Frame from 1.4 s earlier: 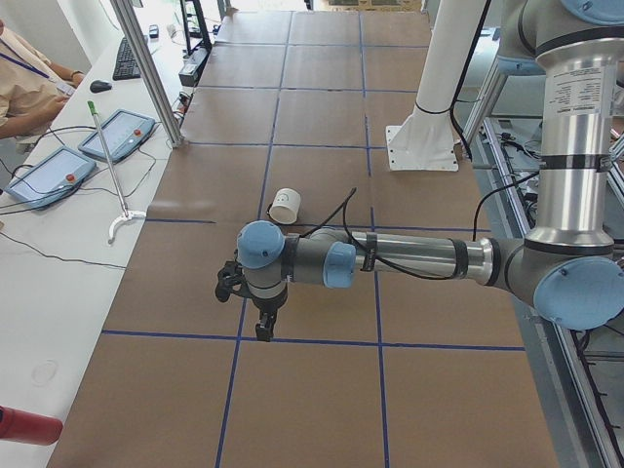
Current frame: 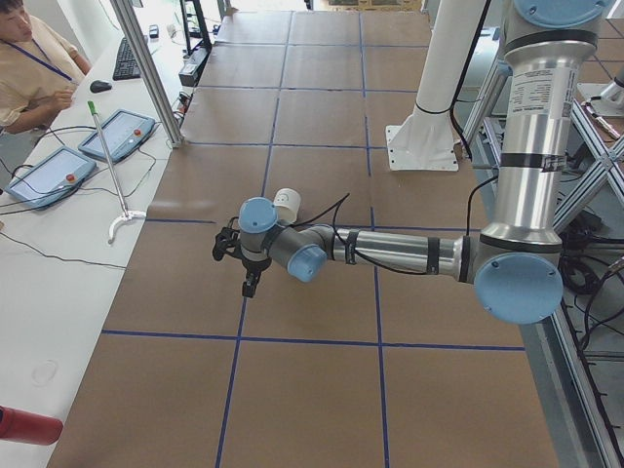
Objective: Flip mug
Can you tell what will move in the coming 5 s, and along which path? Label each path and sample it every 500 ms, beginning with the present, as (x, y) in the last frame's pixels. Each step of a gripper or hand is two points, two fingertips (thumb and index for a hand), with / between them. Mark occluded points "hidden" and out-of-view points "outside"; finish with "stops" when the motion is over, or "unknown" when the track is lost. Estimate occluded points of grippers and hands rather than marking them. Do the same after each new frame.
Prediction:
white mug with black handle: (285, 206) hidden hidden (285, 205) (284, 204) (284, 203) (284, 203) hidden hidden (306, 145) (311, 140)
black robot gripper: (247, 296)/(251, 294) (252, 262)/(256, 260) (263, 231)/(267, 227) (280, 210)/(282, 206) (280, 208)/(282, 204) (281, 205)/(283, 202) (282, 194)/(284, 191) (286, 173)/(288, 170) (292, 158)/(294, 155) (298, 142)/(300, 139) (306, 131)/(308, 128)
human hand on the left: (68, 92)/(73, 97) outside outside outside outside outside (42, 131)/(40, 139) (41, 131)/(41, 139) outside outside outside

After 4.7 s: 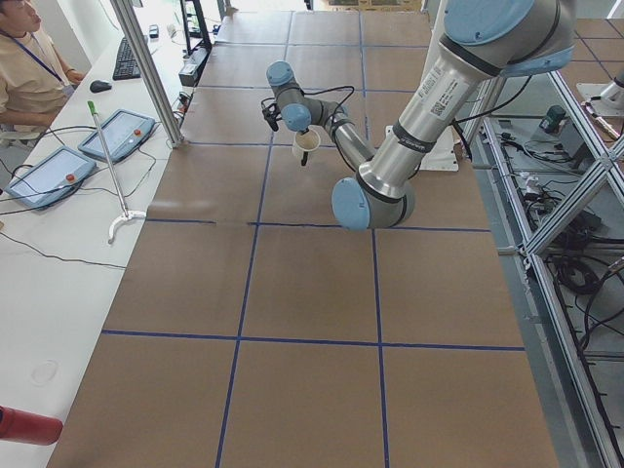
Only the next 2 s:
white mug with black handle: (306, 145) (314, 138) stops
black robot gripper: (300, 137)/(302, 134) (310, 128)/(311, 125) (315, 128)/(317, 125) (310, 131)/(313, 128) (304, 132)/(308, 129)

